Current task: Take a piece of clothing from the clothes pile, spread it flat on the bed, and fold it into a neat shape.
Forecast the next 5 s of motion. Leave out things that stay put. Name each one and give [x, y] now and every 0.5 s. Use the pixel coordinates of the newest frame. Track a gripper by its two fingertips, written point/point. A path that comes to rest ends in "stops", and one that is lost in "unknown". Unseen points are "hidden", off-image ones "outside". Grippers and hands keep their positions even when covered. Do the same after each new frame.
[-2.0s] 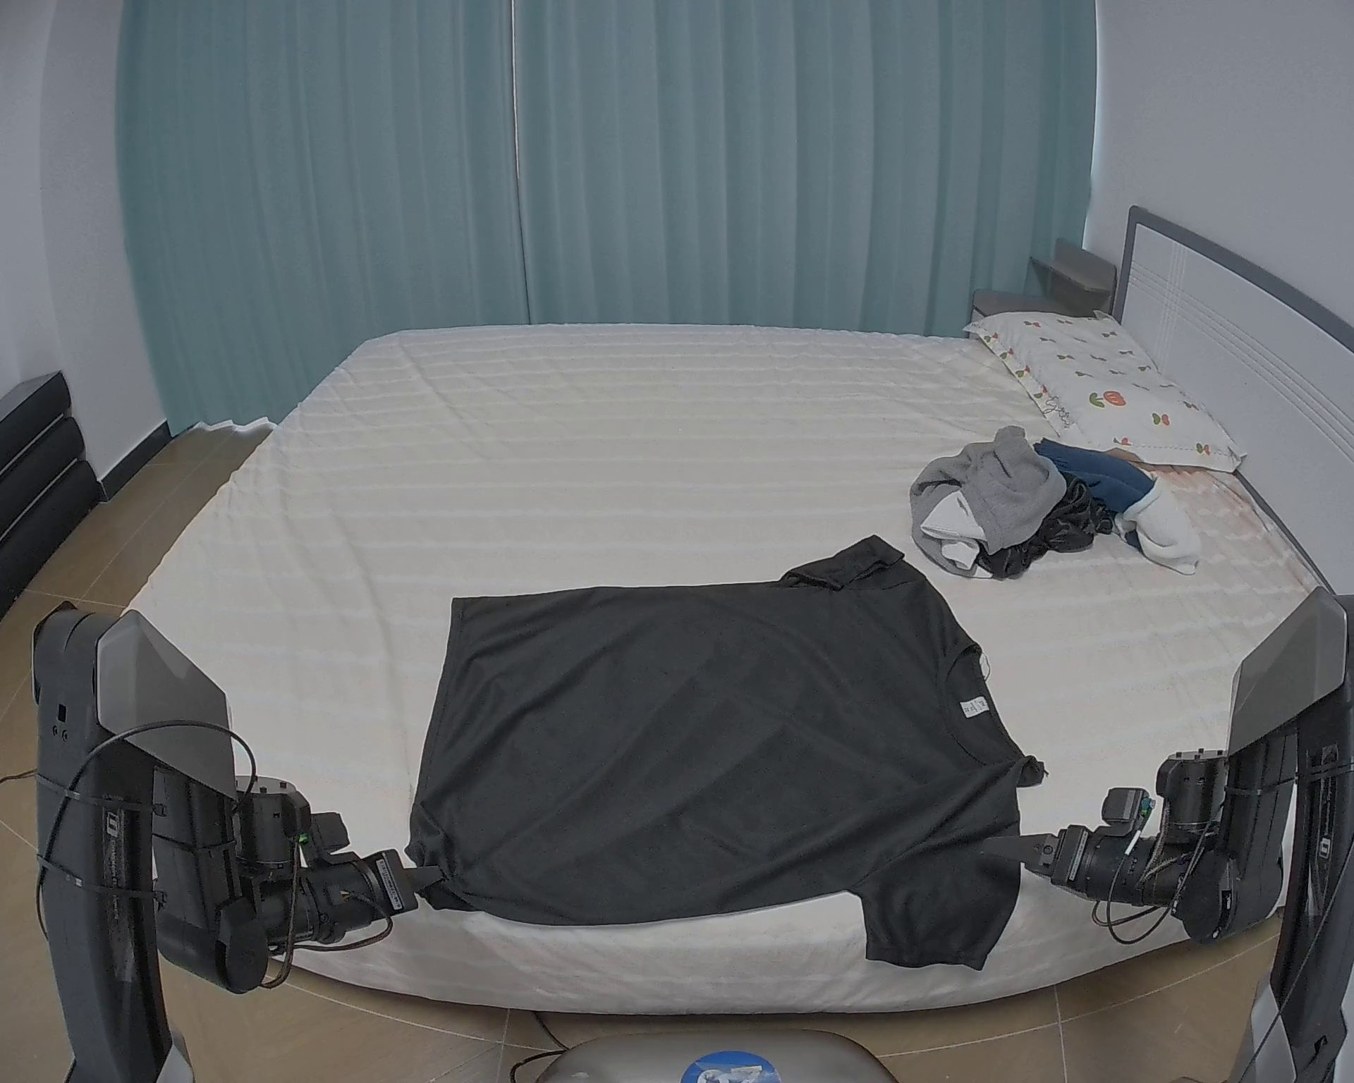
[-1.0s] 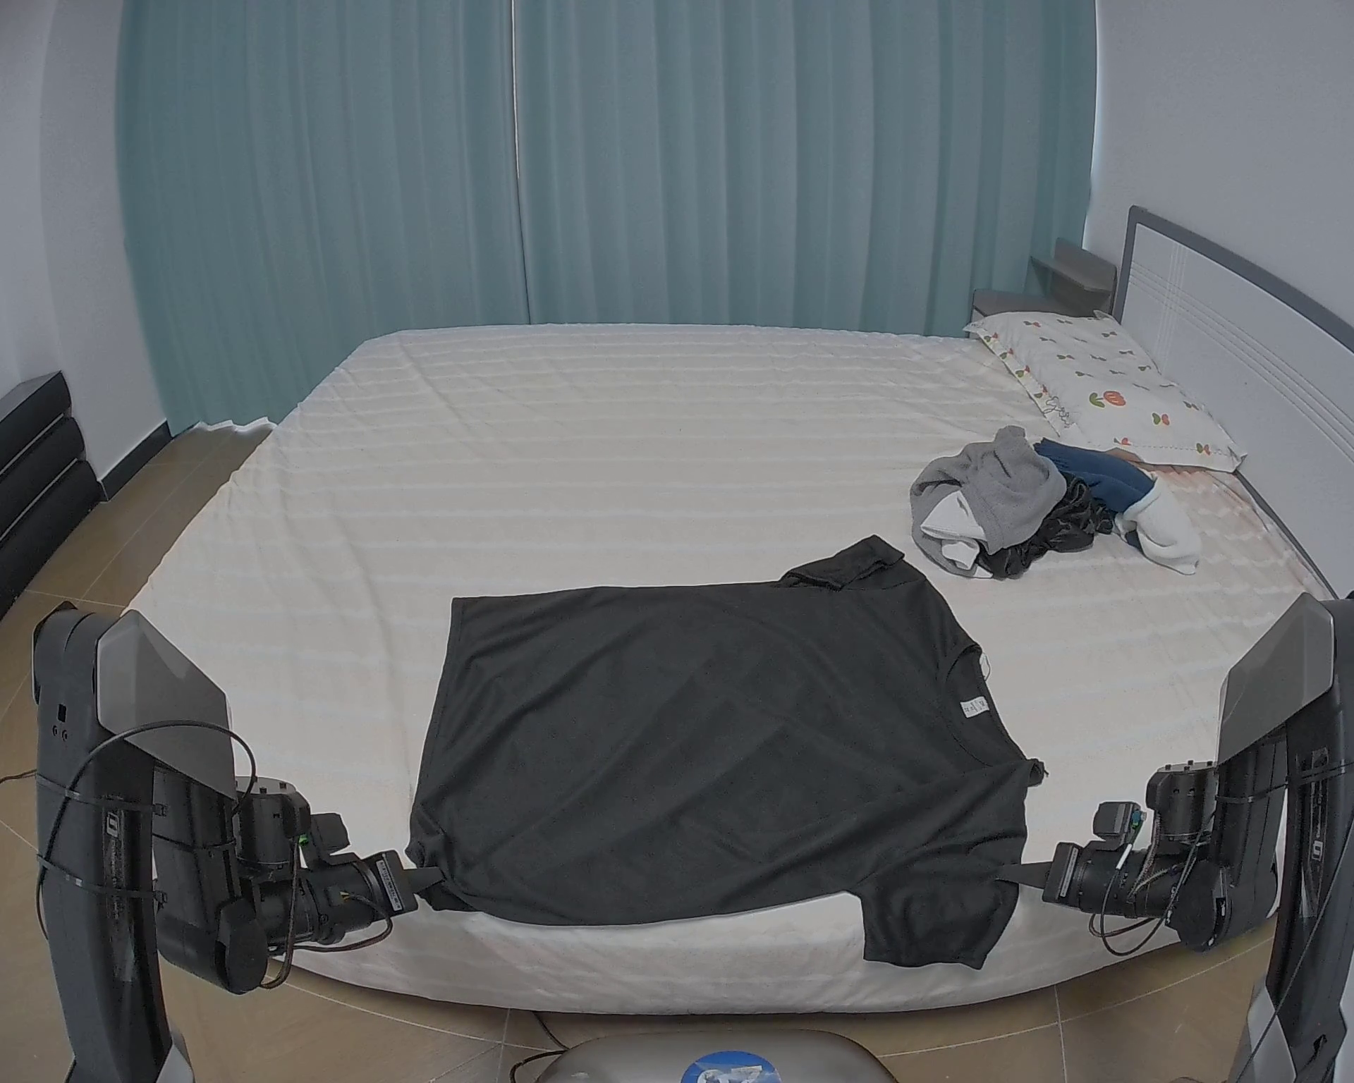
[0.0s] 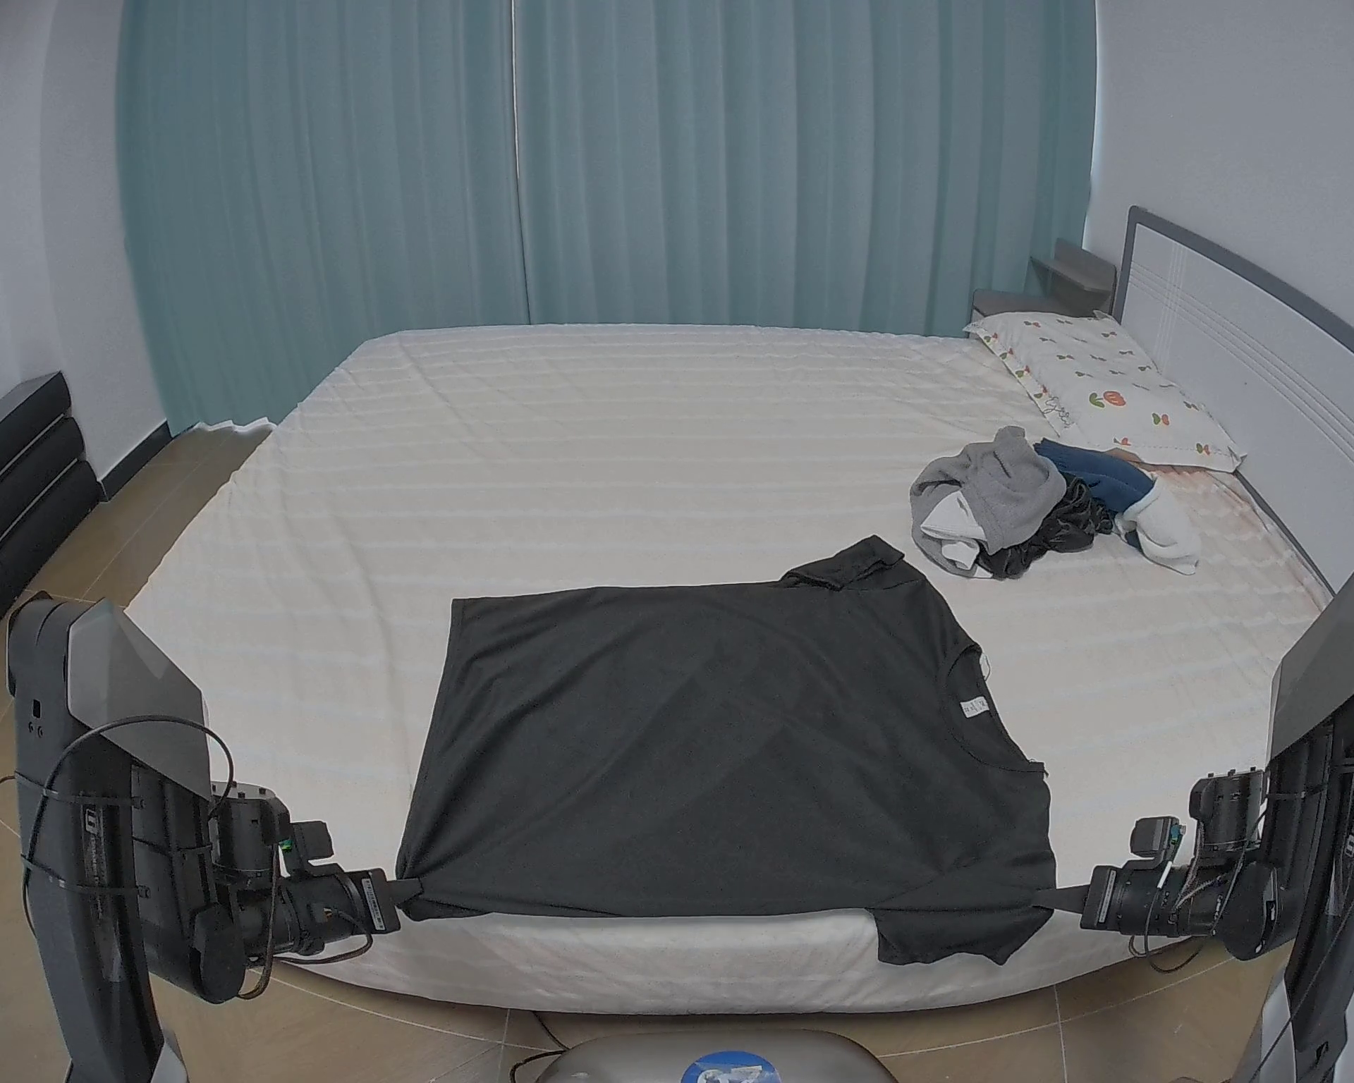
black T-shirt: [734, 749] [732, 765] [732, 781] [732, 798] [732, 814] [731, 785] [729, 760] stops
robot's left gripper: [411, 883]/[416, 883] [397, 891]/[401, 891] [383, 912]/[388, 913] [379, 928]/[383, 929] [367, 966]/[372, 968] [366, 900]/[371, 900] [388, 788]/[392, 785] [386, 796]/[390, 794] [364, 840]/[369, 838] [383, 784]/[387, 781] [413, 781]/[417, 778]
robot's right gripper: [1039, 890]/[1042, 890] [1050, 936]/[1053, 936] [1061, 953]/[1064, 953] [1070, 962]/[1072, 961] [1074, 974]/[1077, 973] [1084, 918]/[1087, 917] [1075, 805]/[1077, 806] [1072, 782]/[1075, 783] [1083, 818]/[1085, 819] [1056, 775]/[1058, 776] [1026, 741]/[1029, 742]

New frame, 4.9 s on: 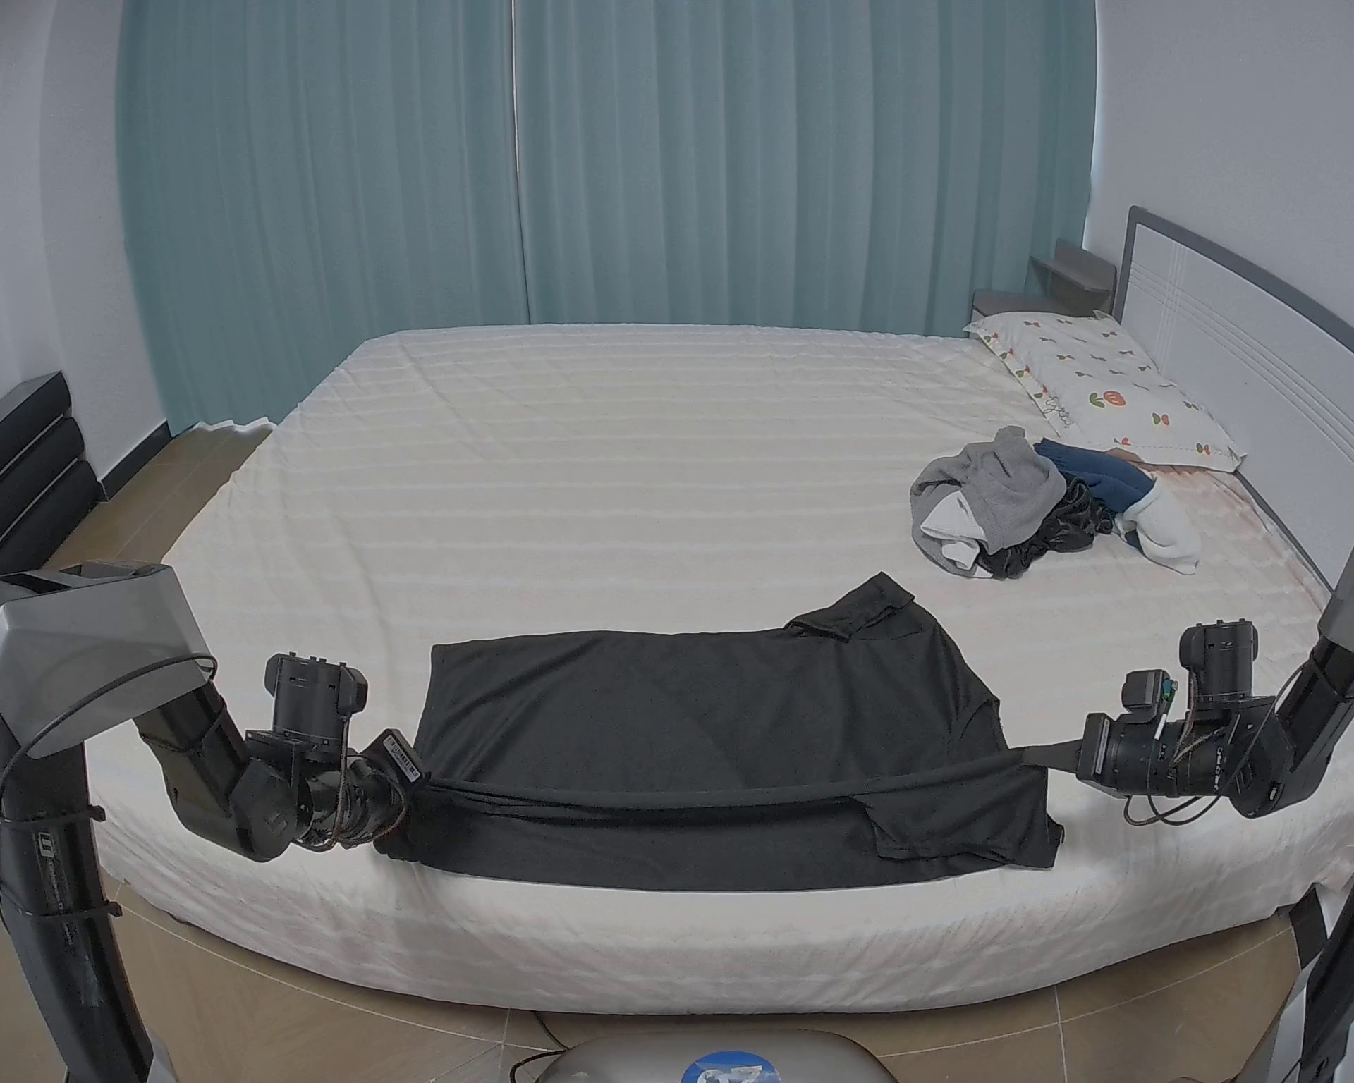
robot's left gripper: [410, 783]/[414, 780] [419, 778]/[433, 763] [403, 786]/[449, 710] [394, 776]/[427, 692] [399, 785]/[434, 704] [399, 790]/[437, 710] stops
robot's right gripper: [1030, 748]/[1033, 749] [997, 735]/[1017, 745] [982, 726]/[1024, 769] [917, 802]/[971, 854] [906, 790]/[957, 847] [908, 782]/[959, 839] [909, 779]/[959, 838] [934, 805]/[937, 808] [942, 812]/[945, 815] [915, 812]/[977, 859] [977, 738]/[1030, 795]

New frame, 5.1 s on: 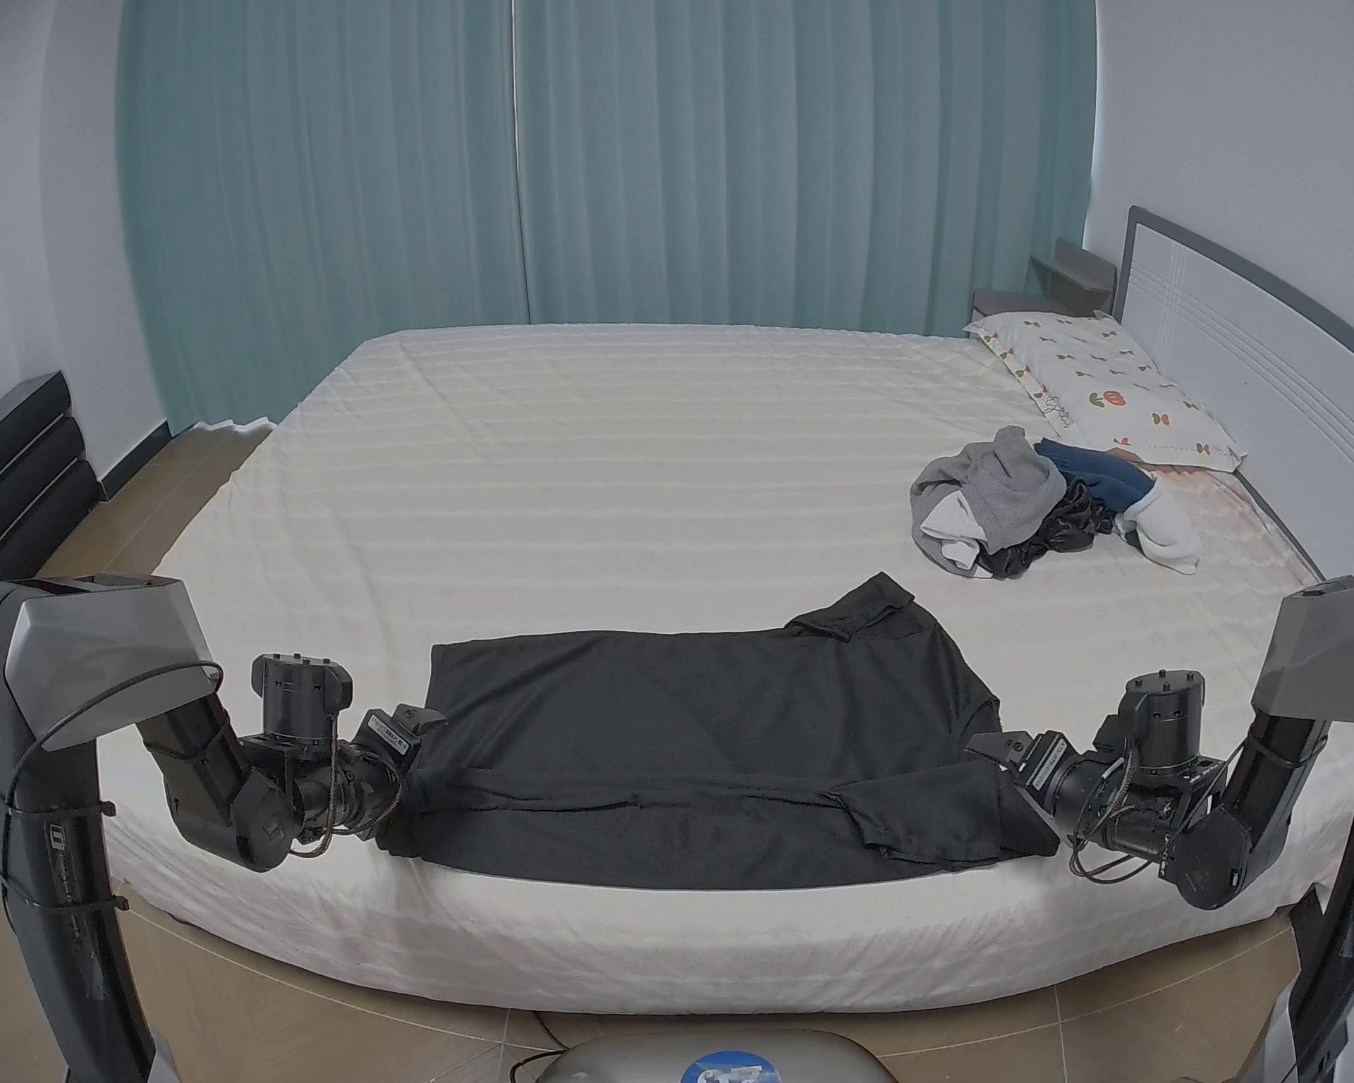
black T-shirt: [724, 751] [724, 751] [724, 751] [724, 751] [724, 751] [724, 751] [724, 751] [724, 776] [724, 791] stops
robot's left gripper: [400, 796]/[441, 720] [399, 797]/[441, 720] [400, 797]/[441, 720] [399, 796]/[440, 720] [399, 794]/[440, 719] [383, 774]/[417, 692] [393, 751]/[418, 659] [408, 762]/[435, 670] [451, 853]/[508, 774] [456, 876]/[522, 806] [446, 837]/[511, 769]
robot's right gripper: [980, 733]/[1031, 791] [964, 729]/[1010, 786] [965, 739]/[1005, 790] [996, 747]/[998, 750] [993, 736]/[1008, 759] [1018, 694]/[1042, 758] [1024, 689]/[1042, 758] [1024, 688]/[1041, 758] [1020, 693]/[1038, 761] stops

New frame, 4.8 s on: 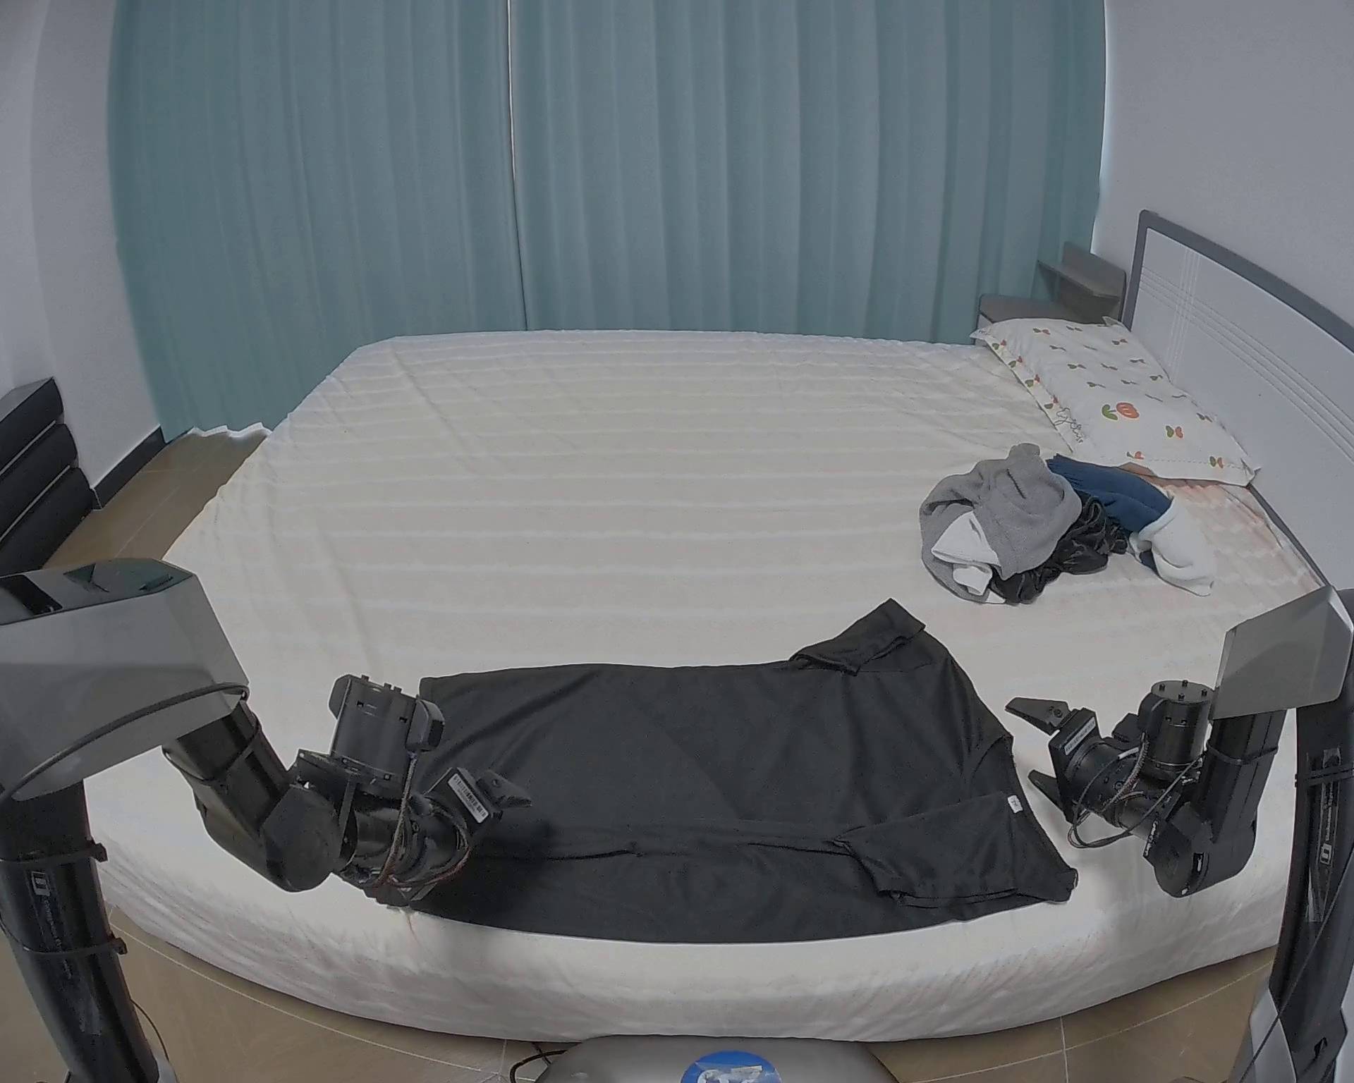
robot's left gripper: [456, 867]/[524, 800] [427, 795]/[480, 720] [395, 764]/[434, 683] [376, 793]/[434, 734] [389, 805]/[449, 749] [379, 761]/[442, 719] [390, 811]/[455, 792] [412, 806]/[424, 802] [406, 805]/[410, 803] stops
robot's right gripper: [1015, 698]/[1035, 766] [1015, 697]/[1035, 765] [1014, 699]/[1034, 766] [1014, 700]/[1034, 767] [1012, 702]/[1034, 768] [1012, 703]/[1034, 769] [1012, 703]/[1034, 769] [1012, 704]/[1034, 770] [1008, 713]/[1036, 774] [977, 743]/[1019, 779] [956, 774]/[1000, 803]

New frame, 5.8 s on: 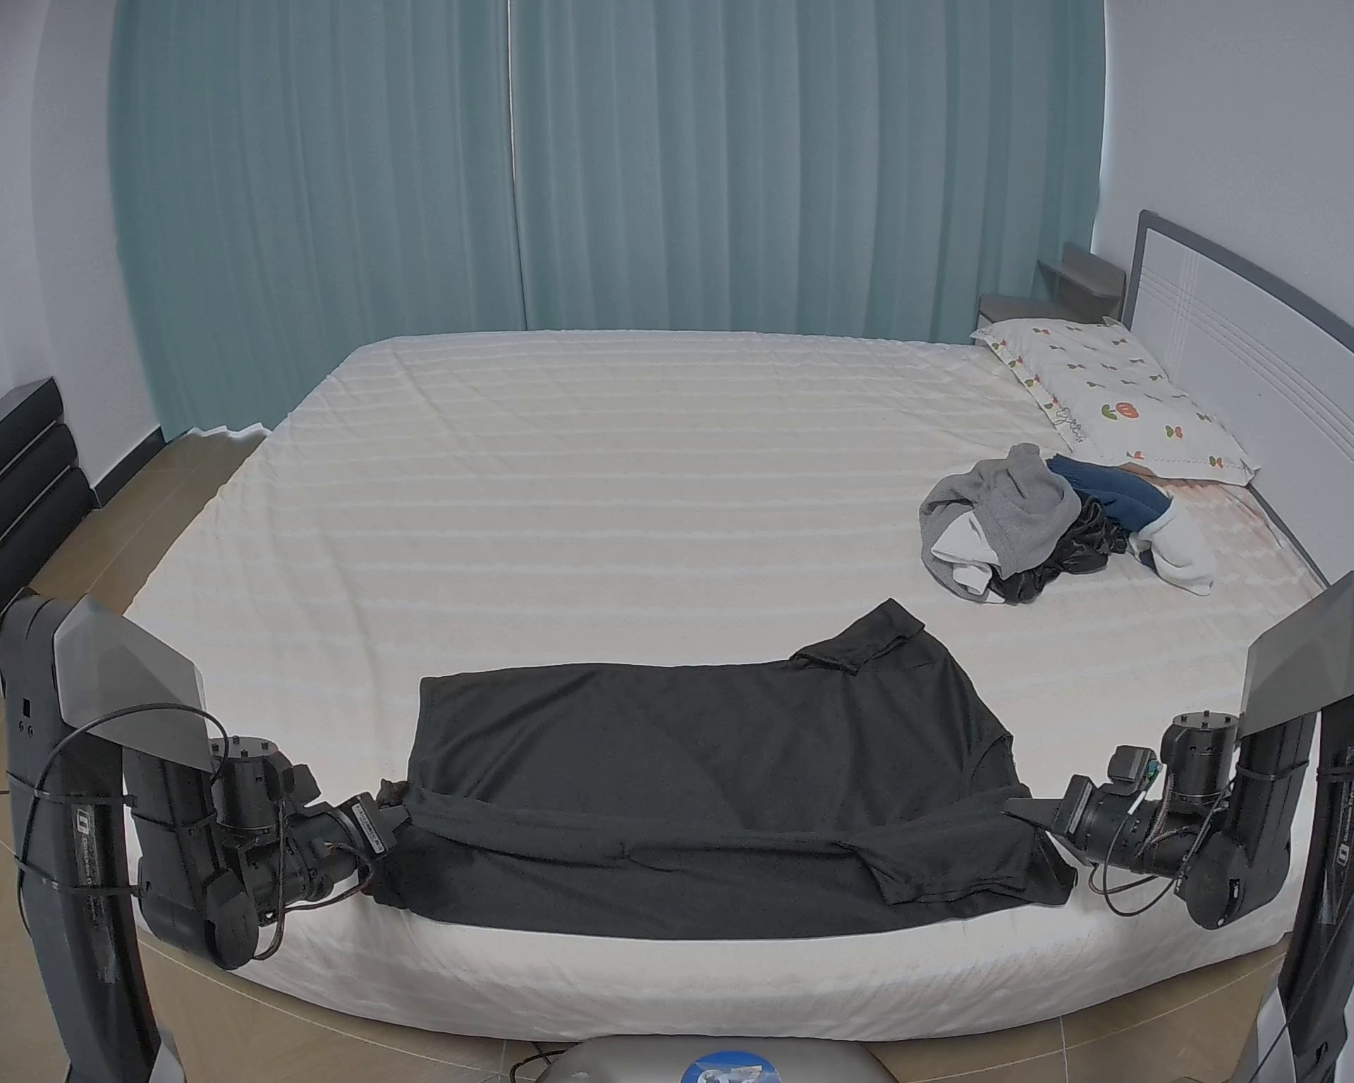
robot's left gripper: [399, 812]/[403, 810] [384, 826]/[388, 825] [378, 840]/[383, 838] [392, 821]/[396, 820] [407, 819]/[411, 817] [415, 818]/[419, 816] [369, 794]/[415, 738] [366, 787]/[414, 729] [414, 829]/[470, 775] [437, 845]/[503, 800] [389, 845]/[459, 803]
robot's right gripper: [1011, 796]/[1013, 798] [1043, 805]/[1044, 807] [1074, 796]/[1074, 798] [1056, 782]/[1057, 784] [1019, 785]/[1021, 787] [1011, 785]/[1014, 788] [998, 762]/[1030, 808] [1026, 737]/[1051, 793] stops

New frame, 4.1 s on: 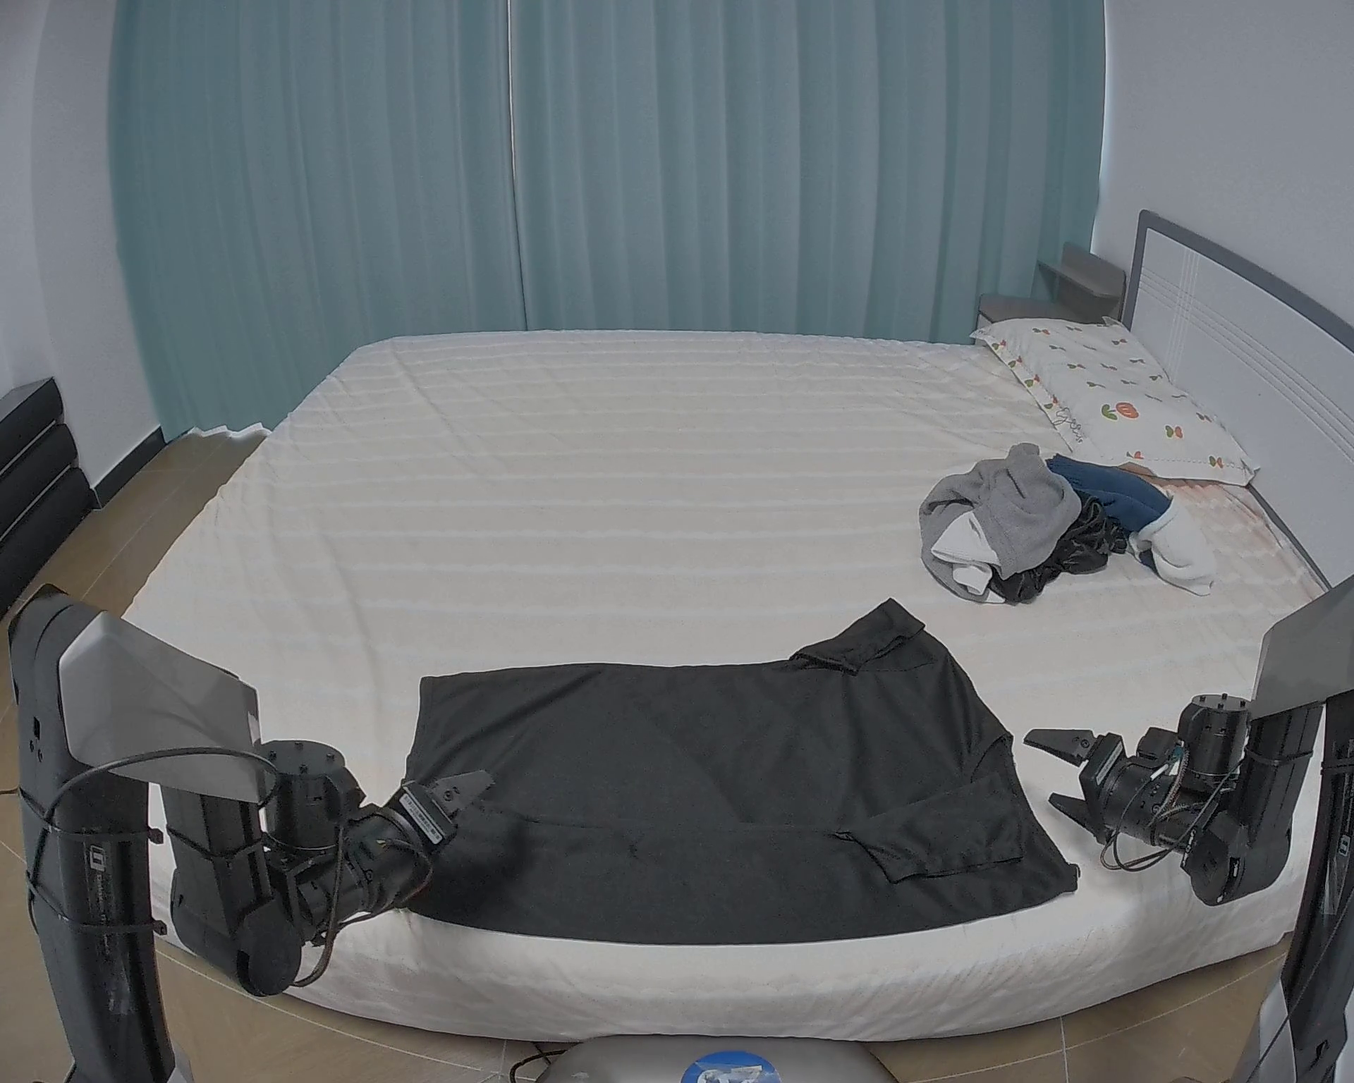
black T-shirt: [724, 793] [724, 793] [724, 793] [724, 793] [724, 770] stops
robot's left gripper: [430, 833]/[485, 778] [424, 849]/[490, 805] [382, 841]/[451, 798] [357, 804]/[419, 754] [379, 809]/[432, 753] [395, 812]/[441, 749] stops
robot's right gripper: [1034, 729]/[1056, 789] [1029, 733]/[1052, 792] [1031, 734]/[1054, 793] [1030, 712]/[1058, 772] [936, 776]/[983, 828] [921, 783]/[969, 836] [915, 782]/[963, 836] [944, 801]/[946, 804] [953, 817]/[956, 820] [948, 834]/[967, 845] [955, 771]/[1018, 809]

